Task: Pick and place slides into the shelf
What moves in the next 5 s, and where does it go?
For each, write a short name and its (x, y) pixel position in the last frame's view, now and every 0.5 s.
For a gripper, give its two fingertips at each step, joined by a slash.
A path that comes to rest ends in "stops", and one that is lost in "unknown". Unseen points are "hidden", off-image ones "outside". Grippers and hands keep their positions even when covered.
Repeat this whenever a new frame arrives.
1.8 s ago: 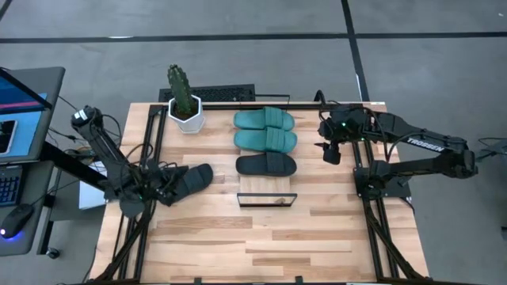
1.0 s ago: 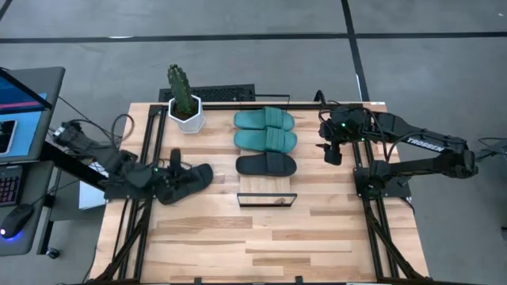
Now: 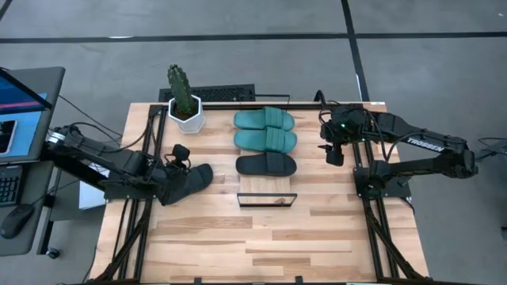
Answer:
robot's left gripper: (190, 170)/(190, 170) (188, 167)/(188, 167) (190, 163)/(190, 163) (191, 158)/(189, 164) (189, 168)/(184, 175) (190, 176)/(184, 182) (190, 176)/(184, 182) (195, 176)/(189, 182) (188, 180)/(188, 180) stops
robot's right gripper: (318, 147)/(320, 135) (320, 142)/(322, 130) (320, 141)/(322, 130) (320, 141)/(322, 130) (320, 141)/(323, 130) (320, 141)/(323, 130) (320, 141)/(322, 130) (320, 141)/(322, 130) (320, 141)/(322, 130) (319, 141)/(322, 129) (314, 135)/(317, 124)

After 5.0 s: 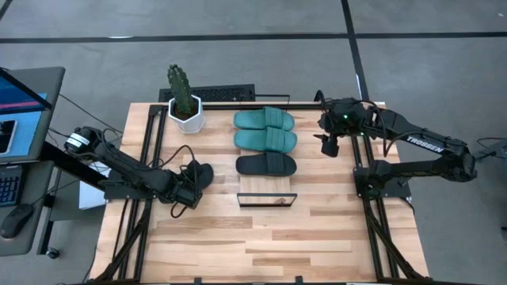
black slide sandal: (185, 184) (186, 182) (183, 177) (186, 169) (204, 163) (227, 164) (248, 168) (262, 175) (266, 178) (266, 183) (268, 186)
robot's left gripper: (191, 178)/(191, 178) (194, 175)/(194, 176) (190, 168)/(190, 168) (187, 161)/(187, 161) (213, 154)/(213, 154) (235, 151)/(235, 151) (256, 165)/(256, 165) (273, 168)/(273, 168) (276, 173)/(276, 173) (277, 174)/(277, 174) (277, 178)/(277, 178)
robot's right gripper: (314, 135)/(317, 124) (313, 129)/(316, 117) (315, 120)/(319, 109) (309, 124)/(312, 112) (307, 131)/(308, 118) (310, 134)/(310, 122) stops

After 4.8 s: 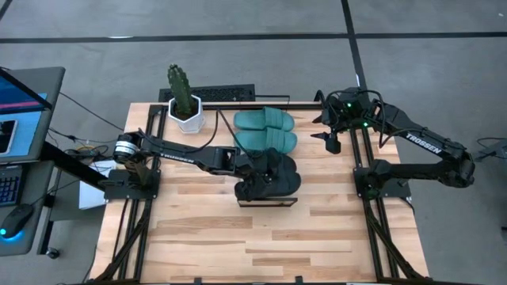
robot's left gripper: (277, 178)/(277, 178) (277, 178)/(276, 179) (278, 179)/(276, 181) (281, 177)/(276, 183) (281, 176)/(276, 182) (282, 172)/(277, 178) (274, 172)/(269, 178) (264, 160)/(262, 166) (239, 139)/(239, 140) (216, 143)/(216, 143) (203, 150)/(203, 150)
robot's right gripper: (311, 135)/(311, 123) (311, 135)/(311, 123) (311, 135)/(311, 123) (311, 135)/(311, 123) (311, 135)/(311, 123) (311, 135)/(312, 123) (311, 135)/(312, 123) (311, 135)/(311, 123) (311, 135)/(312, 124) (310, 148)/(307, 137) (310, 172)/(310, 165)

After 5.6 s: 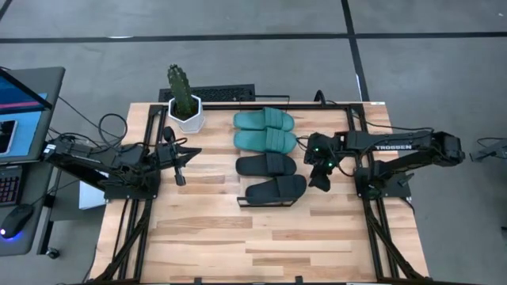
robot's left gripper: (202, 150)/(202, 150) (203, 150)/(203, 150) (203, 150)/(203, 150) (203, 151)/(203, 151) (203, 152)/(203, 152) (203, 154)/(203, 154) (197, 153)/(197, 153) (196, 158)/(196, 158) (199, 170)/(199, 170) (200, 174)/(200, 174) (201, 177)/(201, 177)
robot's right gripper: (308, 187)/(309, 180) (312, 179)/(312, 179) (302, 184)/(302, 184) (311, 181)/(311, 181) (302, 191)/(302, 191) (303, 188)/(303, 188) (296, 169)/(296, 169) (307, 170)/(307, 170) (307, 176)/(307, 176) stops

